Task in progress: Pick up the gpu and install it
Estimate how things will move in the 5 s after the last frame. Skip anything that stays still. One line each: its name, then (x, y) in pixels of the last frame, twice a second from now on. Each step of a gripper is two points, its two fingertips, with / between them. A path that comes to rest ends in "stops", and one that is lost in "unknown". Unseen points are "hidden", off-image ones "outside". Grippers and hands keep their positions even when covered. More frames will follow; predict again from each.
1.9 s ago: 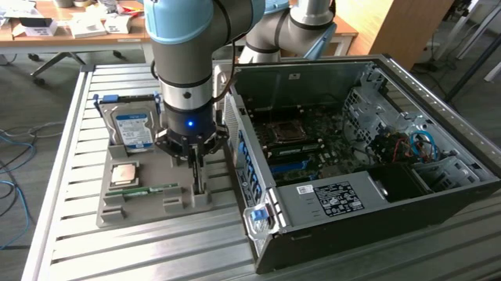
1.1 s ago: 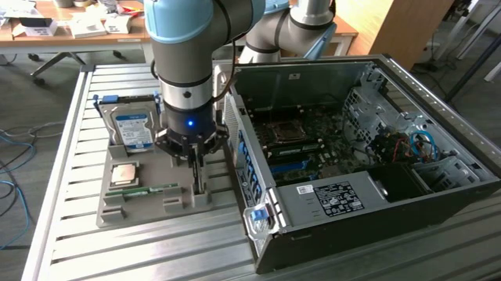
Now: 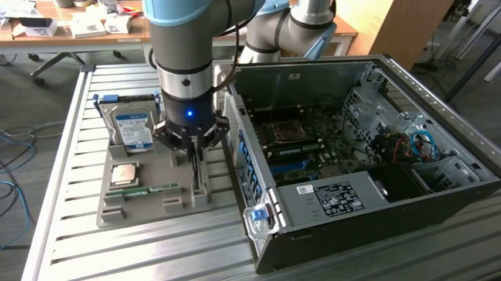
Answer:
black graphics card: (196, 161) (195, 157) (195, 153) (194, 148) (194, 144) (194, 137) (193, 130) (193, 123) (192, 117) (192, 111) (192, 105)
gripper: (201, 156)/(193, 157) (201, 154)/(192, 154) (201, 150)/(192, 151) (200, 145)/(191, 146) (200, 139)/(191, 140) (199, 133)/(190, 134) (199, 126)/(189, 127) (198, 120)/(189, 120) (198, 114)/(188, 115) (198, 108)/(187, 108) (197, 101)/(186, 101)

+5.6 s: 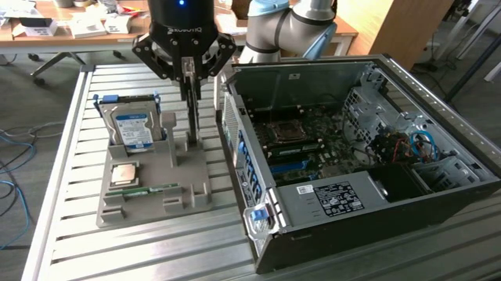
black graphics card: (191, 101) (191, 100) (194, 99) (199, 98) (205, 97) (212, 97) (218, 96) (223, 94) (227, 92) (231, 90) (234, 90)
gripper: (197, 97)/(186, 98) (197, 96)/(186, 97) (198, 96)/(187, 97) (203, 95)/(193, 96) (208, 94)/(197, 95) (213, 93)/(203, 94) (221, 92)/(211, 93) (225, 91)/(214, 91) (227, 88)/(217, 89) (233, 87)/(223, 87) (241, 86)/(231, 86)

